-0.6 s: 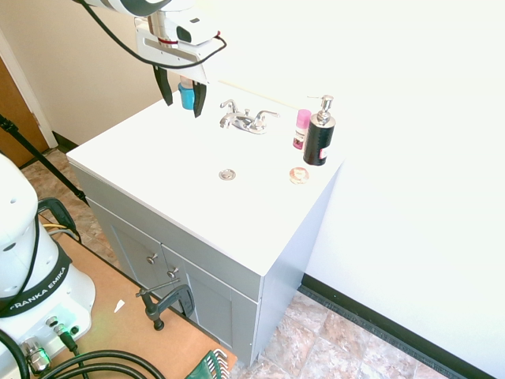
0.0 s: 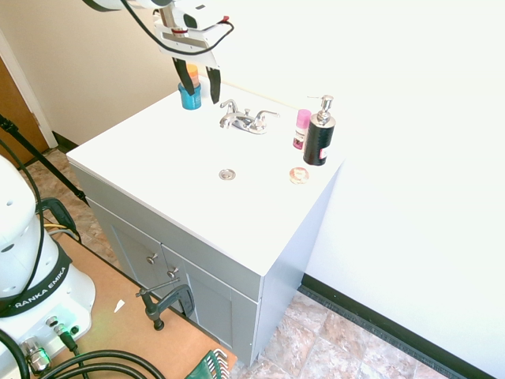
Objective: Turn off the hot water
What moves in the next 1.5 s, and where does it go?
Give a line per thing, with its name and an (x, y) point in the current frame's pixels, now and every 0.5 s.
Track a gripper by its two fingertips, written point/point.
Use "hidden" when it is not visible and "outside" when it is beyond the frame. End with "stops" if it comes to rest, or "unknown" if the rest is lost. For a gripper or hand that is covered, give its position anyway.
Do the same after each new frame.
robot gripper: (192, 95)/(215, 103) (221, 111)/(241, 118) (227, 111)/(246, 117) (221, 105)/(241, 112)

